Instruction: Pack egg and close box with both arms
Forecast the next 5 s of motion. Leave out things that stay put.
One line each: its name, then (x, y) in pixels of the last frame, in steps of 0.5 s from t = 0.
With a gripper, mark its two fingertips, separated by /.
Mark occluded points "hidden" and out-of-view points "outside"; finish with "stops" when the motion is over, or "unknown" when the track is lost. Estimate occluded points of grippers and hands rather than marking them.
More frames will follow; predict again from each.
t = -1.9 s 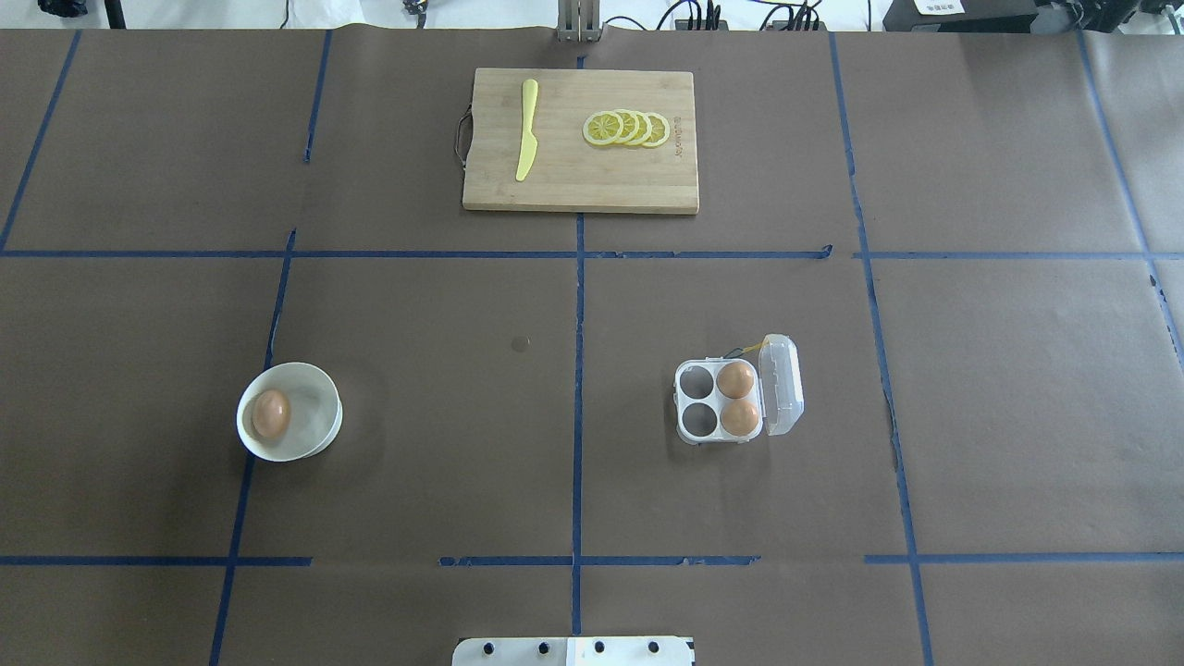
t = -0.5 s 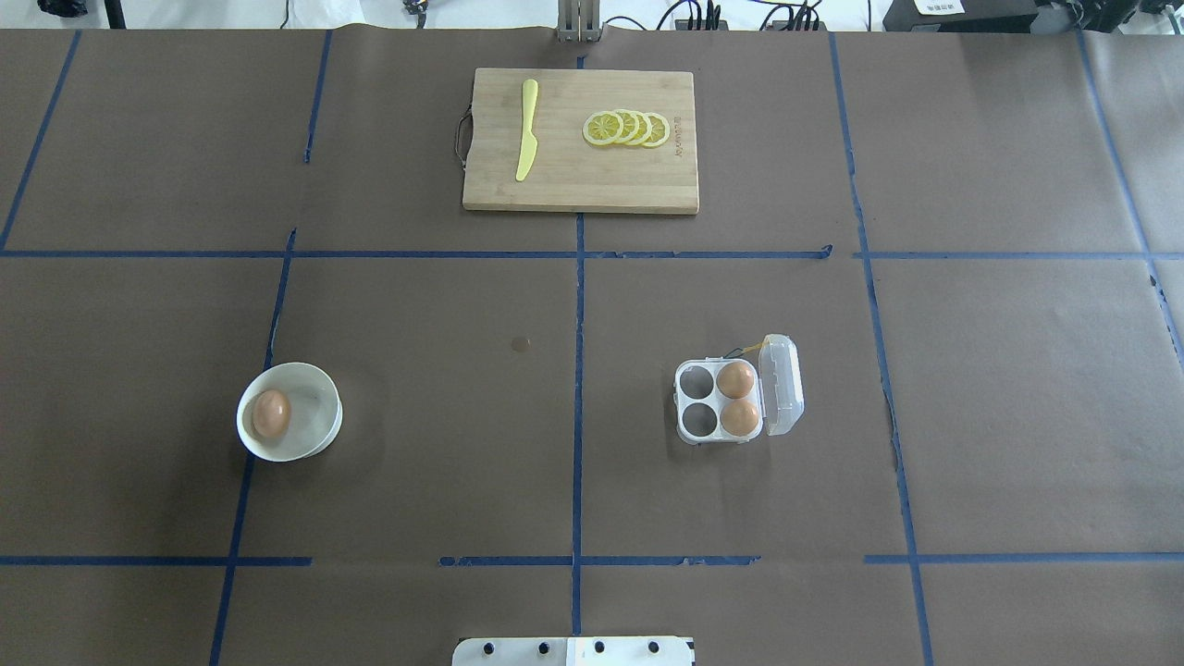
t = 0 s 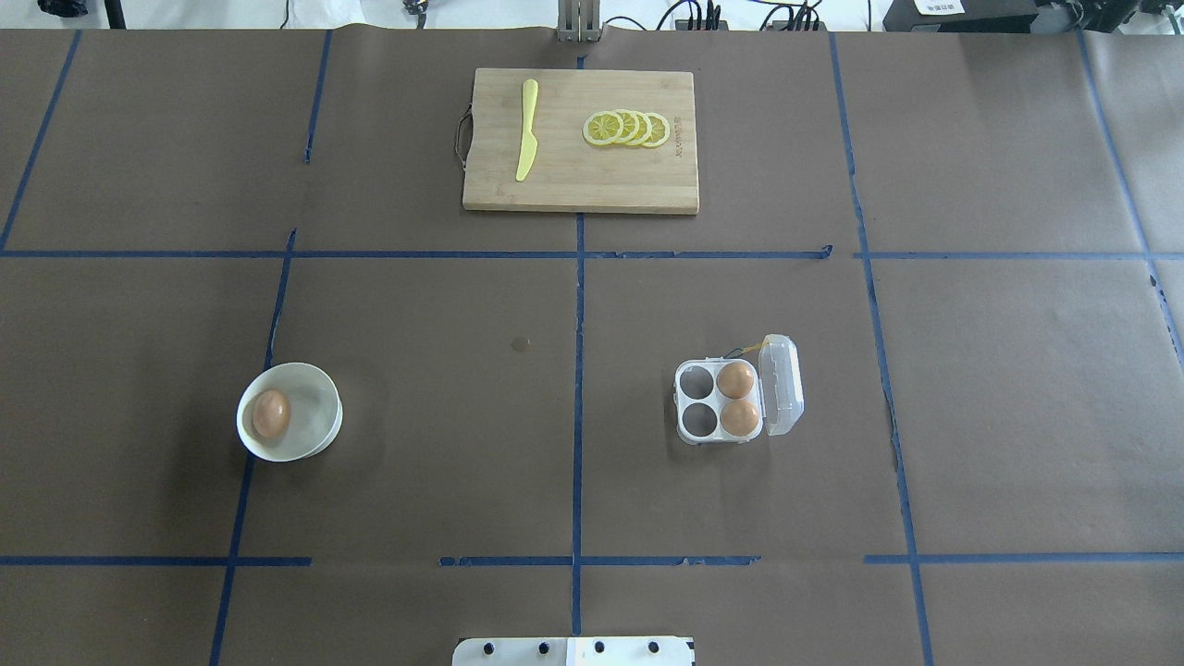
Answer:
robot's left gripper: outside outside outside/(19, 222) (130, 268)/(185, 287) (221, 354)/(273, 359) (256, 385)/(308, 389) (268, 397)/(317, 401) (257, 400)/(307, 405) (249, 404)/(299, 409) (253, 409)/(303, 414) (257, 418)/(307, 424)

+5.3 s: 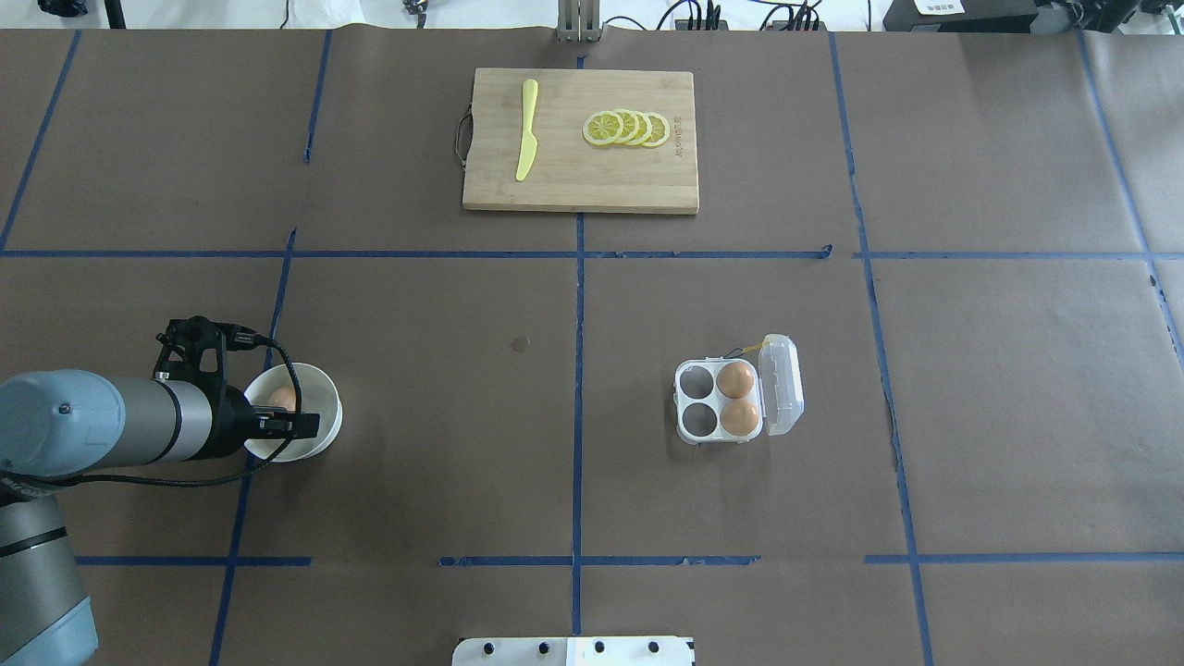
brown egg: (283, 405) (291, 403) (299, 401) (305, 393) (305, 366) (305, 340) (334, 309) (444, 267) (526, 283) (613, 316) (681, 373)
robot's left gripper: (268, 417)/(317, 422) (272, 415)/(321, 421) (277, 414)/(324, 420) (288, 411)/(332, 416) (295, 409)/(330, 413) (278, 367)/(310, 376) (310, 315)/(342, 327) (429, 266)/(458, 287) (516, 268)/(537, 295) (608, 307)/(628, 338) (676, 363)/(697, 395)

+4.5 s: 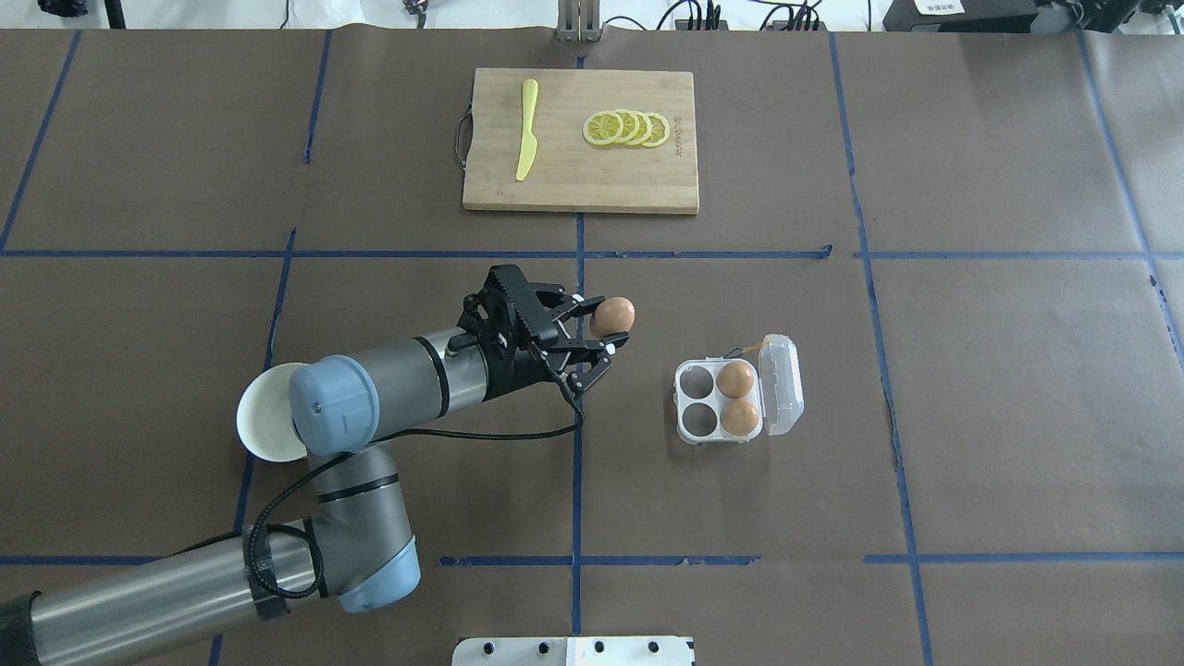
brown egg: (614, 316) (682, 374) (704, 386) (712, 398) (701, 416) stops
robot's left gripper: (609, 308)/(629, 339) (677, 364)/(697, 395) (701, 373)/(722, 405) (707, 382)/(728, 414) (703, 380)/(730, 422) (703, 357)/(738, 410) (665, 318)/(715, 379) (456, 227)/(512, 272) (183, 125)/(254, 163) outside outside

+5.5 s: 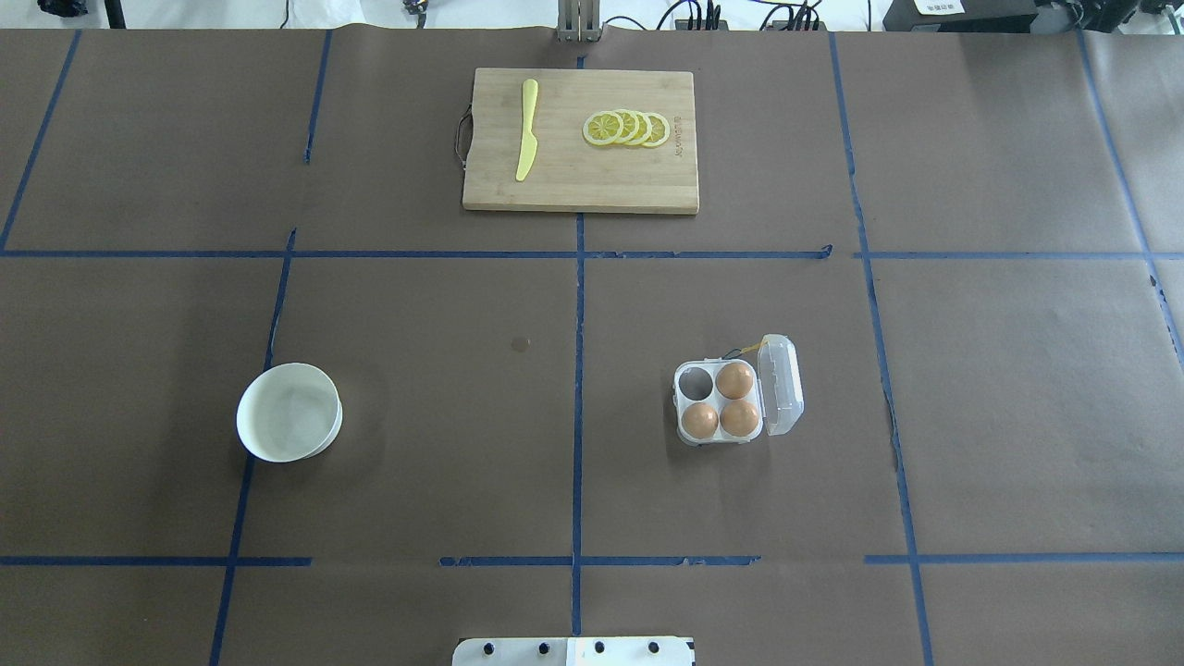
robot's right gripper: outside (1081, 311)/(1129, 310) (949, 366)/(951, 366) (811, 368)/(811, 368) (760, 363)/(760, 363) (820, 329)/(821, 329) (934, 287)/(966, 286) (1137, 278)/outside outside outside outside

